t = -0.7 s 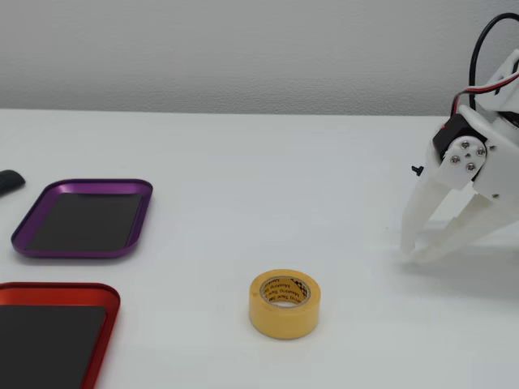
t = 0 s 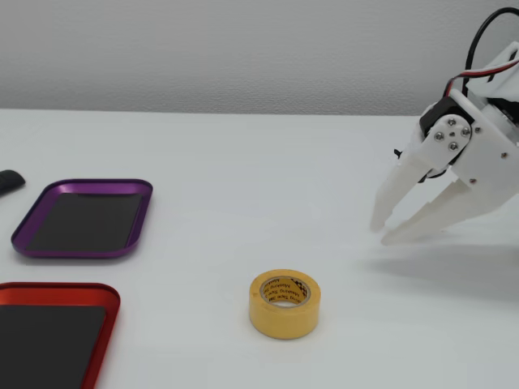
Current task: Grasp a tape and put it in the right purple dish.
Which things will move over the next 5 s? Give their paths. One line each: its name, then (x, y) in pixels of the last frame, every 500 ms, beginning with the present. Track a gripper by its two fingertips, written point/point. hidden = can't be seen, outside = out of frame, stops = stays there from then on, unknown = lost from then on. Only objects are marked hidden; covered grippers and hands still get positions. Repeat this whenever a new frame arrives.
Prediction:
yellow tape roll: (285, 304) (285, 304) (285, 304) (285, 304) (293, 304) (312, 305) (332, 305) (327, 202) (258, 66) (183, 105) (145, 132)
white robot gripper: (374, 230)/(384, 241) (364, 247)/(392, 251) (333, 268)/(382, 267) (296, 291)/(361, 288) (305, 303)/(363, 296) (325, 304)/(368, 300) (345, 306)/(372, 303) (342, 208)/(354, 218) (276, 78)/(277, 107) (198, 113)/(203, 141) (160, 139)/(168, 162)

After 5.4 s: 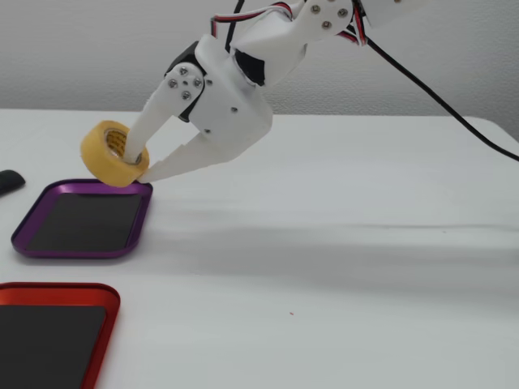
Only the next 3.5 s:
yellow tape roll: (114, 154) (111, 178) (108, 201) (106, 211) stops
white robot gripper: (129, 160)/(139, 179) outside outside (320, 158)/(361, 206) (343, 206)/(391, 246) (385, 258)/(410, 277) (403, 273)/(410, 281) (403, 273)/(410, 282)

